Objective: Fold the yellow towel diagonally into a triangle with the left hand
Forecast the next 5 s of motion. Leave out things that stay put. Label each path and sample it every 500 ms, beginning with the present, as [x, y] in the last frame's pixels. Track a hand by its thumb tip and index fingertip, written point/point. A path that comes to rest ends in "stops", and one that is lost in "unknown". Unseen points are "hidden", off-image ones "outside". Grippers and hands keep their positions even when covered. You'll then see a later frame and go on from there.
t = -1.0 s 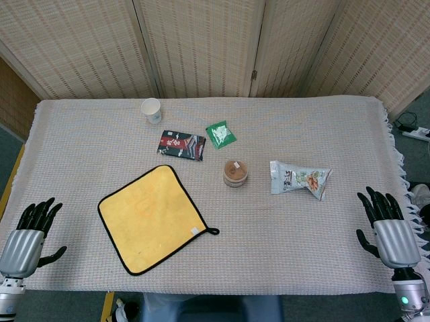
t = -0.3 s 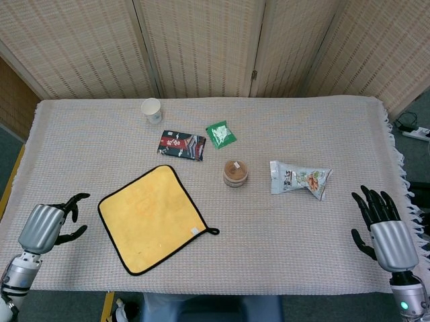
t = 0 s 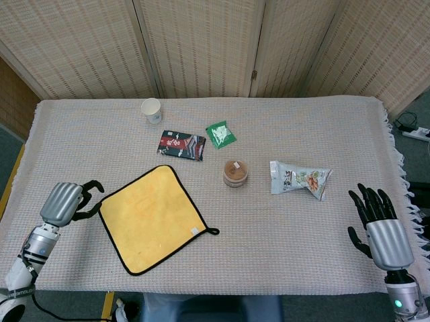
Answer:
yellow towel with dark backing: [152, 219] [152, 219] [152, 219] [152, 219] [152, 219] [152, 219] [152, 219] [152, 222] [151, 228] [149, 233] [148, 235]
left robot hand: [100, 204]/[103, 191] [124, 182]/[128, 171] [142, 170]/[147, 160] [149, 168]/[153, 159] [151, 170]/[156, 162] [156, 173]/[158, 166] [161, 176]/[162, 169] [157, 189]/[158, 184] [141, 212]/[142, 207] [128, 234]/[129, 228] [124, 252]/[124, 245]
right robot hand: [350, 228]/[350, 192] [351, 225]/[351, 188] [353, 223]/[354, 186] [357, 222]/[359, 185] [360, 221]/[363, 185] [362, 221]/[366, 185] [362, 222]/[365, 185] [357, 225]/[359, 188] [355, 226]/[356, 190] [353, 228]/[354, 191] [350, 229]/[350, 193]

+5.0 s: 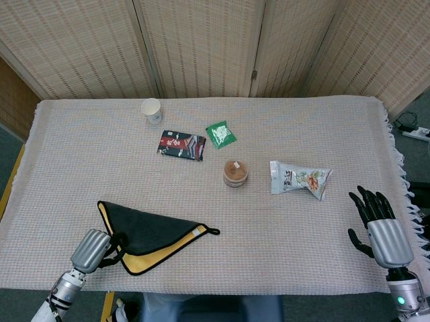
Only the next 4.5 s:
left robot hand: [124, 252]/[124, 245] [120, 256]/[122, 249] [118, 253]/[126, 229] [115, 235]/[123, 213] [113, 235]/[126, 208] [106, 227]/[105, 209] [99, 223]/[100, 206] [85, 217]/[88, 200] [54, 214]/[47, 186] [32, 227]/[13, 192]

